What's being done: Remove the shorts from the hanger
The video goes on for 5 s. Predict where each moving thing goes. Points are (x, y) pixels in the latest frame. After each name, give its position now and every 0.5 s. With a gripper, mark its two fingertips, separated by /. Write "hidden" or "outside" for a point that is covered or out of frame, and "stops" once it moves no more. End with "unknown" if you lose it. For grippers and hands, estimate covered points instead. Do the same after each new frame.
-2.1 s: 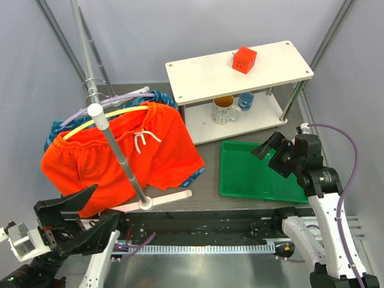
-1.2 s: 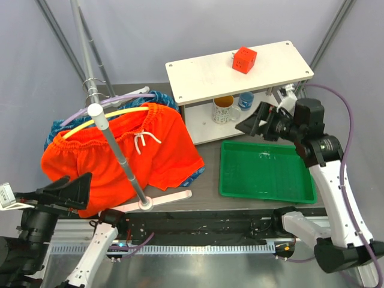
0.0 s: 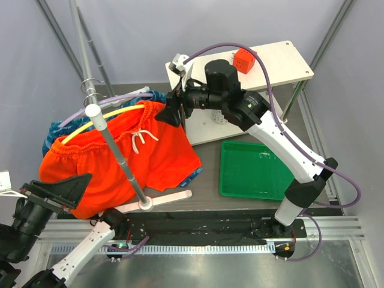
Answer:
orange shorts: (120, 157) (121, 157) (121, 156) (121, 155) (124, 154) (132, 164) (138, 171) (138, 172) (139, 173) (141, 175) (141, 177)
yellow hanger: (102, 120) (103, 120) (100, 119) (97, 117) (94, 118) (103, 137) (113, 148) (114, 151) (115, 155) (117, 157) (118, 161)
robot's left gripper: (79, 175)/(89, 173) (82, 176)/(91, 173) (83, 176)/(90, 172) (84, 176)/(91, 172) (85, 175)/(93, 171) (80, 173)/(87, 169) (83, 150)/(91, 144) (96, 148)/(101, 144) (98, 146)/(101, 143) (106, 139)/(106, 139) (102, 145)/(102, 145)
robot's right gripper: (155, 117)/(165, 100) (151, 119)/(160, 102) (145, 129)/(148, 124) (144, 133)/(145, 129) (136, 123)/(137, 119) (132, 132)/(133, 128) (144, 148)/(145, 144) (145, 150)/(146, 146) (146, 154)/(147, 151) (151, 160)/(151, 156) (157, 152)/(166, 145)

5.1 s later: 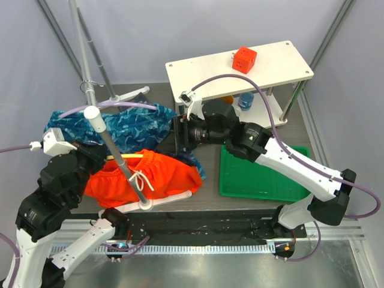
orange shorts: (142, 178) (145, 179) (146, 180) (146, 181) (146, 181) (146, 181) (147, 181) (147, 183) (147, 186) stops
yellow hanger: (118, 161) (124, 161) (125, 162) (125, 163) (130, 164) (138, 162) (140, 156) (139, 154) (141, 156) (143, 158) (144, 160)
robot's left gripper: (103, 145)/(104, 145) (109, 144)/(110, 143) (111, 145)/(112, 144) (111, 145)/(112, 145) (107, 149)/(108, 148) (102, 151)/(102, 150) (102, 150)/(103, 149) (101, 147)/(101, 146) (105, 145)/(105, 144) (112, 144)/(112, 143) (115, 144)/(116, 143)
robot's right gripper: (157, 148)/(169, 143) (151, 141)/(164, 137) (146, 156)/(156, 151) (148, 158)/(153, 156) (159, 155)/(159, 155) (187, 155)/(187, 155) (193, 156)/(193, 156) (179, 152)/(191, 148) (180, 161)/(191, 149) (172, 162)/(180, 148) (168, 162)/(168, 161)

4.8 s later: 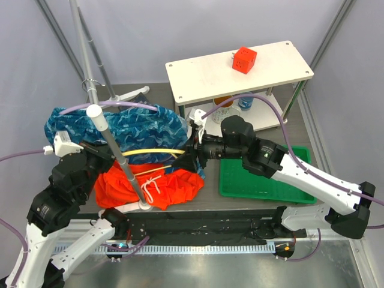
yellow hanger: (144, 160) (144, 159) (149, 157) (165, 156) (200, 142) (216, 120) (185, 72) (146, 65) (125, 77) (106, 85) (86, 64)
robot's left gripper: (116, 144)/(117, 143) (109, 148)/(114, 140) (93, 167)/(98, 158) (92, 169)/(96, 160) (104, 163)/(109, 155) (107, 162)/(111, 154) (108, 163)/(112, 155) (108, 165)/(112, 158) (110, 164)/(114, 157) (108, 161)/(114, 155) (108, 160)/(114, 155)
robot's right gripper: (171, 164)/(175, 155) (168, 160)/(169, 158) (169, 155)/(170, 153) (195, 159)/(195, 156) (235, 159)/(237, 156) (273, 145)/(274, 143) (230, 88)/(233, 86) (167, 76)/(169, 75) (147, 87)/(148, 85) (131, 93)/(132, 92) (119, 75)/(121, 74)

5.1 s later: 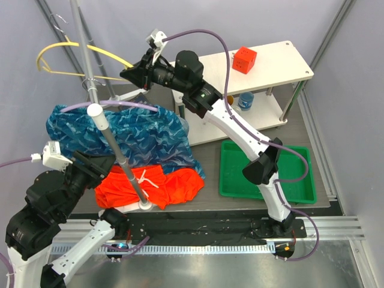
orange shorts: (149, 187) (149, 187) (149, 187) (149, 187) (149, 187) (149, 187) (149, 187) (149, 187) (149, 187) (167, 182) (212, 164)
yellow hanger: (83, 59) (87, 58) (96, 59) (100, 62) (101, 63) (106, 60) (101, 61) (100, 60) (97, 61) stops
blue patterned shorts: (124, 140) (124, 140) (125, 140) (124, 140) (124, 140) (126, 140) (125, 140) (124, 140) (124, 140) (132, 141) (132, 145)
robot's left gripper: (108, 160)/(114, 155) (109, 160)/(115, 155) (110, 160)/(116, 155) (107, 161)/(116, 153) (109, 163)/(118, 154) (116, 167)/(125, 158) (113, 171)/(122, 163) (104, 174)/(112, 165) (103, 175)/(109, 167) (102, 173)/(108, 164) (103, 172)/(110, 163)
robot's right gripper: (119, 74)/(121, 72) (124, 69)/(125, 68) (130, 74)/(132, 73) (133, 81)/(142, 76) (166, 90)/(184, 81) (198, 146)/(217, 138) (180, 205)/(194, 190) (159, 210)/(172, 191) (167, 196)/(167, 195) (187, 179)/(187, 179) (230, 146)/(231, 145)

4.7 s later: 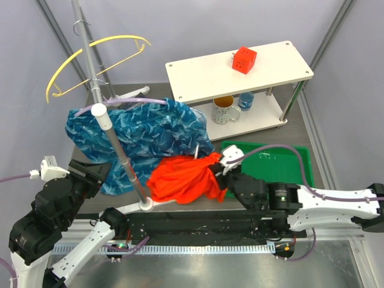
orange shorts: (187, 178) (234, 152) (249, 148) (245, 162) (246, 168) stops
blue patterned shorts: (138, 142) (126, 148) (123, 150) (123, 150) (123, 150) (123, 151) (122, 152) (124, 146) (126, 146) (134, 153) (145, 163)
purple hanger: (119, 109) (110, 110) (107, 110) (107, 109) (108, 110) (108, 110) (106, 112) (106, 104) (99, 107) (107, 122) (122, 140)
robot's left gripper: (103, 172)/(109, 163) (104, 172)/(110, 162) (105, 171)/(111, 162) (101, 170)/(107, 161) (100, 170)/(106, 161) (101, 170)/(107, 160) (103, 169)/(108, 160) (102, 170)/(107, 161) (101, 170)/(106, 161) (95, 166)/(100, 158) (99, 144)/(104, 138)
robot's right gripper: (210, 164)/(211, 164) (250, 125)/(250, 124) (264, 118)/(265, 118) (253, 148)/(253, 148) (233, 139)/(256, 140) (171, 113)/(188, 98) (150, 116)/(157, 102) (146, 117)/(147, 113) (133, 103)/(134, 99) (136, 126)/(137, 123) (161, 147)/(162, 144)

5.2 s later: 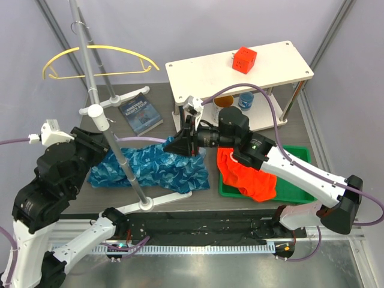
yellow hanger: (100, 62) (103, 60) (107, 63) (103, 63) (103, 61) (98, 62) (98, 62) (96, 61) (96, 62) (95, 63) (94, 64)
blue patterned shorts: (149, 167) (152, 170) (153, 172) (152, 175) (152, 176) (152, 177) (152, 177) (152, 178) (152, 178) (153, 179) (155, 181)
purple hanger: (127, 146) (129, 150) (130, 153) (126, 158) (125, 161) (125, 161) (125, 162) (125, 162) (125, 163) (127, 160) (131, 155)
robot's left gripper: (106, 139)/(110, 133) (112, 139)/(117, 134) (119, 135)/(119, 134) (111, 144)/(111, 143) (110, 146)/(110, 145) (110, 146)/(110, 146) (110, 146)/(110, 146) (110, 147)/(110, 146) (109, 148)/(110, 147) (109, 150)/(109, 149) (95, 152)/(96, 151)
robot's right gripper: (164, 149)/(165, 146) (166, 153)/(167, 151) (168, 155)/(170, 150) (166, 146)/(177, 136) (156, 148)/(167, 139) (162, 151)/(168, 145) (160, 157)/(165, 152) (160, 163)/(165, 158) (160, 159)/(165, 154) (166, 155)/(166, 155) (202, 166)/(202, 166)

